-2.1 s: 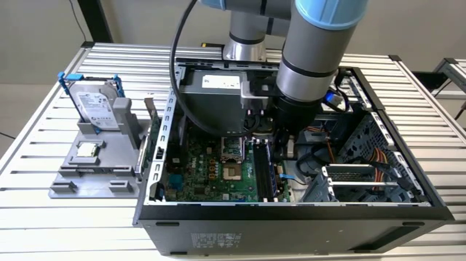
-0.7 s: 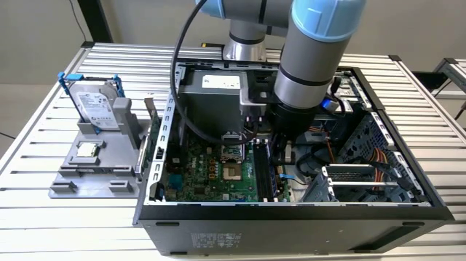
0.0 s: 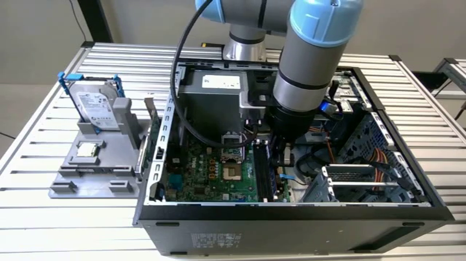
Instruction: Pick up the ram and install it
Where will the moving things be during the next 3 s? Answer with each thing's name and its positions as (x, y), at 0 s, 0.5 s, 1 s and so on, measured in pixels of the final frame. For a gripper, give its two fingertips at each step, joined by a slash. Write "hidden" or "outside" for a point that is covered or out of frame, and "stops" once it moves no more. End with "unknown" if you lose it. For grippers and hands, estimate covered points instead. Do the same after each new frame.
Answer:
gripper: (272, 166)/(272, 166) (272, 167)/(272, 167) (274, 163)/(274, 163) (276, 157)/(276, 157) (278, 151)/(278, 151) (279, 147)/(279, 147) (280, 145)/(280, 145)

